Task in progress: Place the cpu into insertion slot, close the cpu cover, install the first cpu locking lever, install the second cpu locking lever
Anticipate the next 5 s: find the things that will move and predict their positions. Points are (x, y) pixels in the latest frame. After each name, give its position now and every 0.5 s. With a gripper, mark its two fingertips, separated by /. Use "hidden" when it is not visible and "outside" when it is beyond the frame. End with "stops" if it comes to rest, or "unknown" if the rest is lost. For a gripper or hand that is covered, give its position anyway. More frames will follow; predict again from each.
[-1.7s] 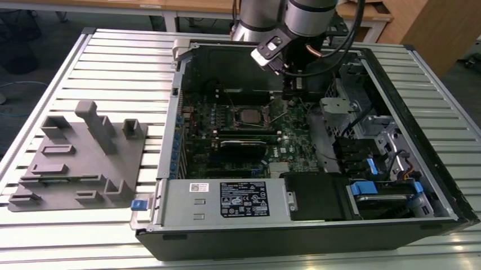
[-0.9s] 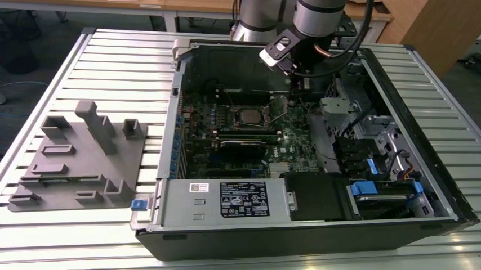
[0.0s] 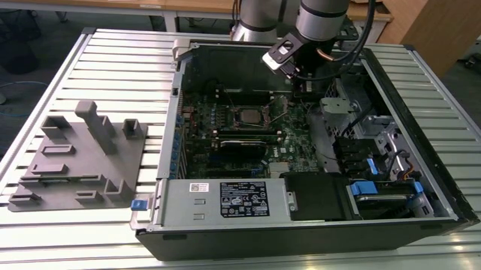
metal CPU socket cover: (277, 110) (277, 110) (276, 109) (275, 108) (269, 107) (261, 108) (254, 111) (250, 116) stops
gripper: (293, 107)/(293, 107) (292, 109)/(292, 109) (292, 109)/(292, 109) (289, 110)/(289, 109) (281, 110)/(281, 110) (272, 110)/(272, 110) (268, 110)/(268, 110) (267, 110)/(267, 110) (265, 111)/(265, 110) (264, 111)/(264, 111) (257, 111)/(257, 111)

